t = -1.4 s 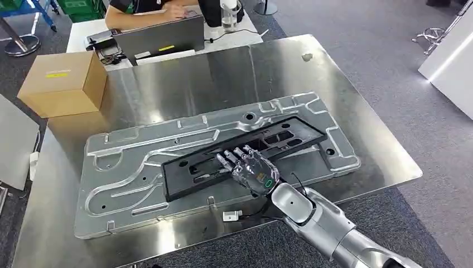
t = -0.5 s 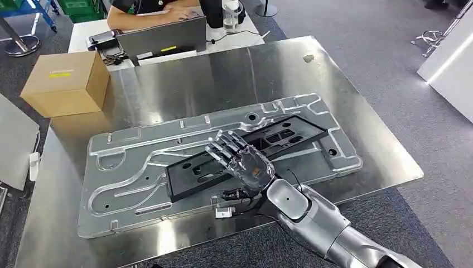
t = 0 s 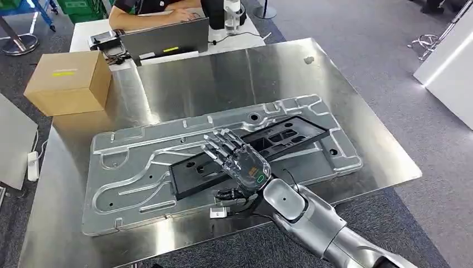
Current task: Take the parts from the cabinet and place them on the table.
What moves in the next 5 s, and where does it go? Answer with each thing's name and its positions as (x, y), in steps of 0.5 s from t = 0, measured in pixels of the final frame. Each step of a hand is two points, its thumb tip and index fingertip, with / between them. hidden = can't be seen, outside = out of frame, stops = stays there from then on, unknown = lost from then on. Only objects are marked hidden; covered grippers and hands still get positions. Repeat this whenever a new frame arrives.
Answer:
black plastic frame part: (249, 156) (248, 141) (248, 127) (251, 110) (256, 93) (254, 74) (256, 65) (244, 51) (217, 45) (182, 45) (146, 49)
five-fingered robot hand: (215, 195)/(202, 147) (214, 194)/(202, 145) (213, 192)/(203, 144) (213, 191)/(204, 143) (214, 193)/(208, 146) (221, 210)/(225, 164) (229, 219)/(240, 178) outside outside outside outside
standing person's left hand: outside outside outside outside outside outside outside outside outside (472, 62)/(469, 59) (431, 47)/(426, 44)

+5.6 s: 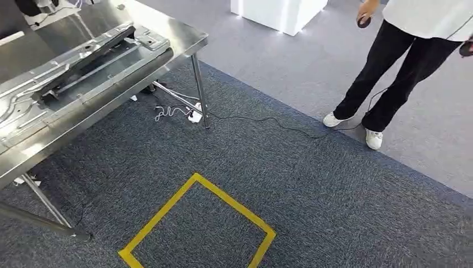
standing person's left hand: (361, 24)/(356, 21) (319, 19)/(314, 16) (276, 14)/(271, 12) (234, 10)/(229, 9) (193, 12)/(186, 11) (164, 14)/(158, 13) (156, 16)/(149, 15) (145, 19)/(138, 19) (143, 19)/(137, 19) (132, 27)/(126, 26) (134, 29)/(128, 29)
standing person's right hand: (469, 50)/(472, 53) (418, 37)/(422, 39) (366, 24)/(371, 25) (316, 13)/(322, 13) (273, 9)/(278, 9) (244, 6)/(248, 7) (235, 5)/(239, 7) (225, 6)/(229, 7) (226, 8)/(230, 10) (216, 12)/(220, 12) (219, 16)/(223, 16)

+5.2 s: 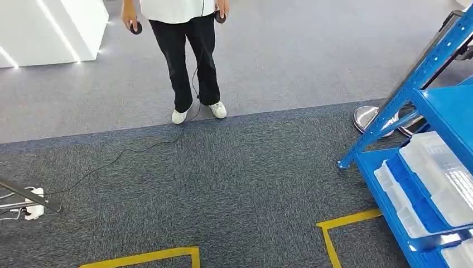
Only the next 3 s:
standing person's left hand: (136, 30)/(129, 30) (132, 33)/(125, 32) (115, 39)/(108, 37) (73, 50)/(65, 50) (44, 59)/(35, 58) outside outside
standing person's right hand: (222, 17)/(226, 18) (218, 18)/(222, 19) (202, 20)/(206, 20) (164, 24)/(170, 24) (120, 33)/(126, 34) (71, 46)/(77, 47) (21, 59)/(29, 61)

